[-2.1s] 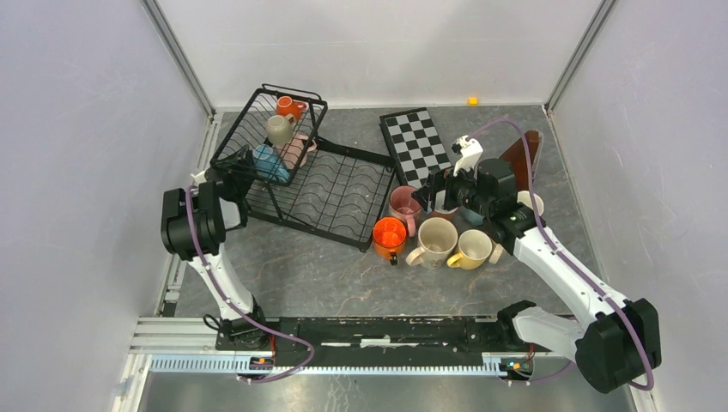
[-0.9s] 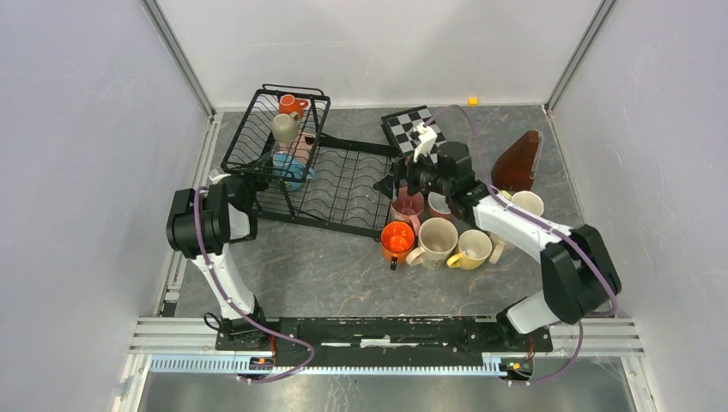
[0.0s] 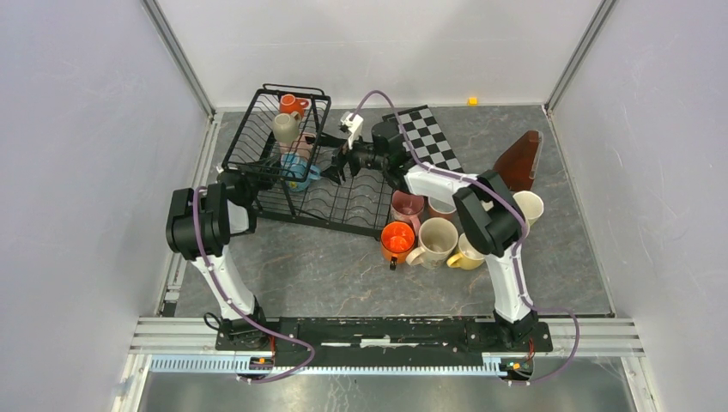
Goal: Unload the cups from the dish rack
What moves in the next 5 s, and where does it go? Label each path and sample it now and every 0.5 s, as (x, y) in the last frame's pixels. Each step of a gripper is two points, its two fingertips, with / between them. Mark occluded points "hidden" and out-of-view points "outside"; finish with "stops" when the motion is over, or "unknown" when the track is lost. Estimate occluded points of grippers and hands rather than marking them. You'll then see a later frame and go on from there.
blue mug with white interior: (298, 172) (299, 172) (299, 172) (297, 174) (296, 175) (296, 175) (296, 175) (302, 173) (314, 171) (325, 166) (331, 157)
robot's left gripper: (282, 157)/(282, 155) (282, 168)/(281, 162) (272, 171)/(271, 162) (258, 184)/(258, 167) (252, 189)/(251, 176) (244, 196)/(243, 188) (240, 202)/(239, 194) (229, 212)/(229, 190) (210, 220)/(210, 188) (191, 203)/(194, 170) (194, 153)/(205, 122)
robot's right gripper: (322, 173)/(335, 154) (312, 175)/(321, 159) (311, 176)/(320, 161) (308, 180)/(316, 164) (307, 182)/(313, 169) (306, 185)/(312, 172) (309, 183)/(310, 180) (317, 183)/(319, 180) (325, 181)/(328, 178) (333, 177)/(336, 175) (338, 168)/(342, 166)

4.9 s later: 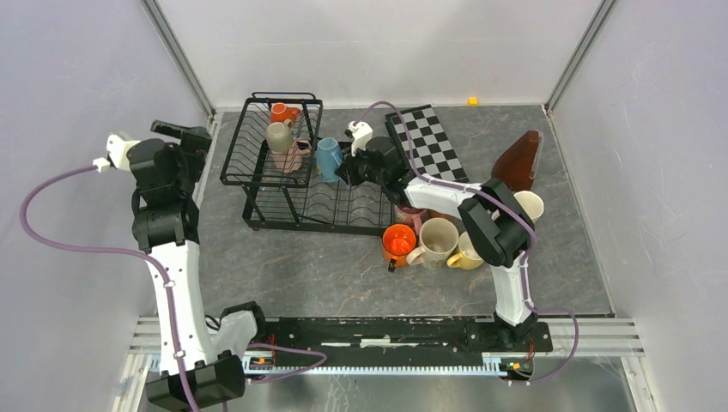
blue mug with white interior: (330, 159) (351, 149) (379, 142) (411, 137) (431, 131) (433, 124) (437, 122) (442, 125) (444, 135) (423, 156) (380, 210)
robot's left gripper: (191, 162)/(202, 129) (253, 113)/(272, 89) (317, 117)/(338, 101) (365, 138)/(381, 121) (391, 145)/(401, 125) (407, 145)/(414, 123) (426, 133)/(425, 117) (433, 120)/(433, 120) (438, 128)/(438, 128) (422, 144)/(422, 144) (387, 216)/(387, 216)
robot's right gripper: (337, 170)/(341, 168) (354, 158)/(358, 157) (385, 154)/(390, 154) (422, 157)/(426, 158) (432, 142)/(435, 143) (434, 136)/(437, 137) (439, 136)/(440, 136) (447, 139)/(446, 140) (443, 149)/(450, 152) (450, 160)/(475, 164) (447, 165)/(476, 167)

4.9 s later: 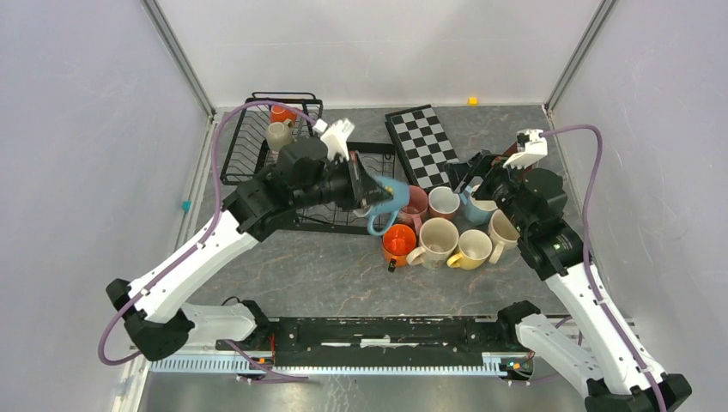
blue mug with white interior: (384, 200) (360, 250) (355, 266) (360, 269) (363, 269) (363, 269) (364, 269) (369, 269) stops
robot's left gripper: (391, 196)/(391, 196) (377, 260)/(377, 260) (375, 268)/(375, 268) (378, 273)/(378, 273) (379, 271)/(381, 272) (380, 270)/(382, 271) (380, 272)/(382, 273) (379, 271)/(387, 273) (375, 261)/(395, 267) (363, 228)/(397, 236) (276, 164)/(310, 151)
robot's right gripper: (448, 163)/(477, 165) (444, 166)/(474, 167) (440, 168)/(469, 169) (438, 170)/(467, 170) (436, 172)/(465, 171) (435, 174)/(463, 173) (434, 175)/(463, 174) (434, 177)/(462, 176) (433, 176)/(460, 175) (425, 175)/(452, 172) (404, 177)/(430, 173)

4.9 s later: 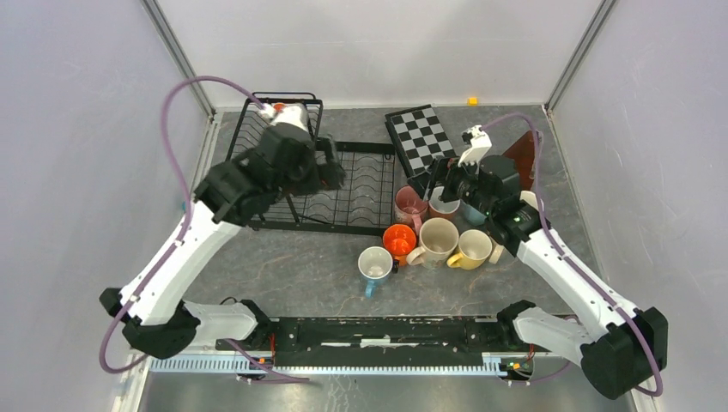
robot's left gripper: (308, 179)/(343, 174) (227, 153)/(255, 131) (202, 136)/(220, 107) (214, 127)/(223, 98) (221, 138)/(223, 112) (232, 149)/(232, 129) (239, 135)/(239, 134) (239, 130)/(239, 130) (234, 119)/(234, 119) (229, 112)/(229, 112) (228, 119)/(228, 119)
robot's right gripper: (409, 179)/(435, 175) (403, 178)/(429, 172) (401, 180)/(427, 173) (399, 183)/(425, 175) (395, 187)/(420, 178) (393, 186)/(417, 175) (392, 188)/(416, 177) (391, 191)/(415, 180) (390, 192)/(413, 181) stops

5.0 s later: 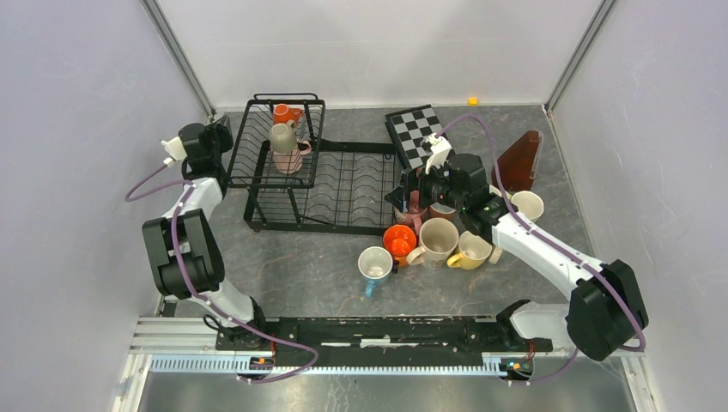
pale pink mug: (290, 157) (290, 157) (290, 157) (290, 157) (290, 157) (290, 157) (290, 157) (290, 157) (295, 156) (300, 155) (305, 154)
robot's left gripper: (227, 120)/(227, 120) (226, 130)/(226, 130) (226, 126)/(226, 126) (222, 138)/(222, 138) (232, 148)/(232, 148) (252, 151)/(252, 151) (260, 149)/(260, 149) (269, 152)/(269, 152) (275, 151)/(275, 151) (283, 148)/(283, 148) (286, 149)/(286, 149)
robot's right gripper: (386, 196)/(409, 184) (385, 197)/(407, 185) (384, 198)/(406, 186) (383, 199)/(406, 186) (382, 200)/(404, 187) (382, 201)/(404, 188) (381, 205)/(402, 192) (380, 206)/(402, 193) (380, 208)/(402, 195) (375, 204)/(396, 193) (372, 190)/(395, 180)

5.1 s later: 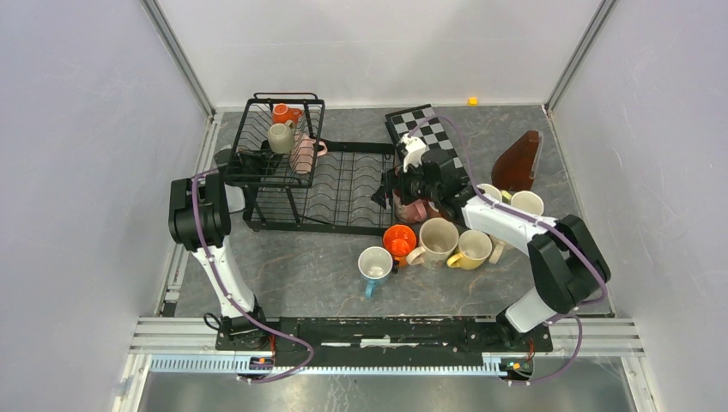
robot's left gripper: (286, 149)/(286, 149) (289, 150)/(289, 150) (292, 151)/(292, 151) (292, 154)/(292, 154) (279, 154)/(279, 154) (263, 154)/(263, 154) (238, 151)/(238, 151) (213, 123)/(213, 123) (242, 116)/(254, 95) (276, 139)/(296, 124) (283, 147)/(304, 133)
robot's right gripper: (372, 197)/(395, 186) (372, 198)/(394, 185) (370, 192)/(391, 179) (369, 193)/(391, 180) (369, 194)/(391, 180) (369, 194)/(391, 180) (369, 194)/(391, 180) (366, 183)/(388, 169) (349, 164)/(370, 150) (330, 144)/(351, 131) (319, 126)/(340, 117)

